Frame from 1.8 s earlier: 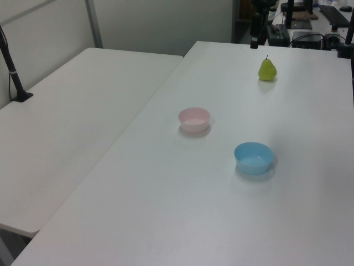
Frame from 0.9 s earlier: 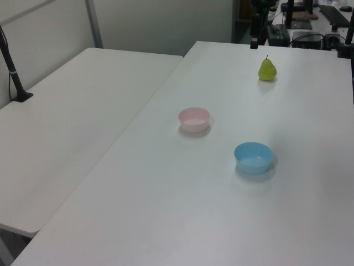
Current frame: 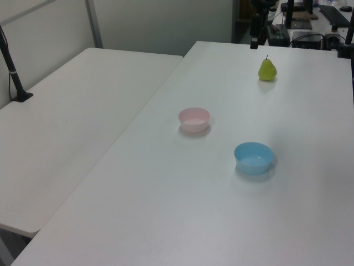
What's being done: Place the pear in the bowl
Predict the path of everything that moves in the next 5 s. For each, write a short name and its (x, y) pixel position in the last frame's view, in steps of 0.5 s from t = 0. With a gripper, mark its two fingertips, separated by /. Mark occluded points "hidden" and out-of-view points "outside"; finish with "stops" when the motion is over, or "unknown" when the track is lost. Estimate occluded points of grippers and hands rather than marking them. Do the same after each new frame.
gripper: (259, 40)/(254, 49) (259, 40)/(254, 49) (259, 40)/(254, 49) (259, 40)/(254, 49) (259, 40)/(254, 49) (259, 37)/(257, 47) (267, 27)/(269, 37) (277, 26)/(277, 36) (281, 31)/(281, 39) (273, 43)/(272, 53) (267, 57)/(266, 67)

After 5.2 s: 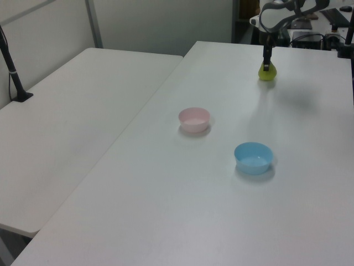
green pear: (267, 70) (267, 71) (267, 67) (261, 51) (255, 45) (245, 45) (237, 51) (218, 64) (204, 83) (196, 100) (192, 111)
gripper: (267, 60)/(266, 71) (268, 68)/(268, 75) (268, 64)/(268, 71) (262, 47)/(261, 54) (257, 40)/(257, 46) (247, 43)/(244, 49) (239, 47)/(237, 53) (221, 61)/(218, 68) (205, 82)/(203, 90) (198, 98)/(195, 106) (195, 108)/(192, 116)

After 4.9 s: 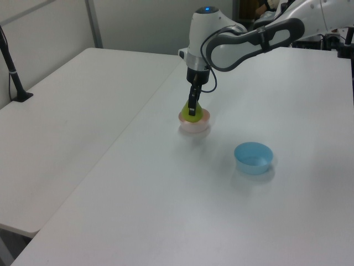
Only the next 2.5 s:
gripper: (194, 107)/(192, 115) (196, 108)/(193, 119) (199, 92)/(195, 104) (231, 46)/(227, 56) (260, 34)/(257, 43) (261, 33)/(258, 42)

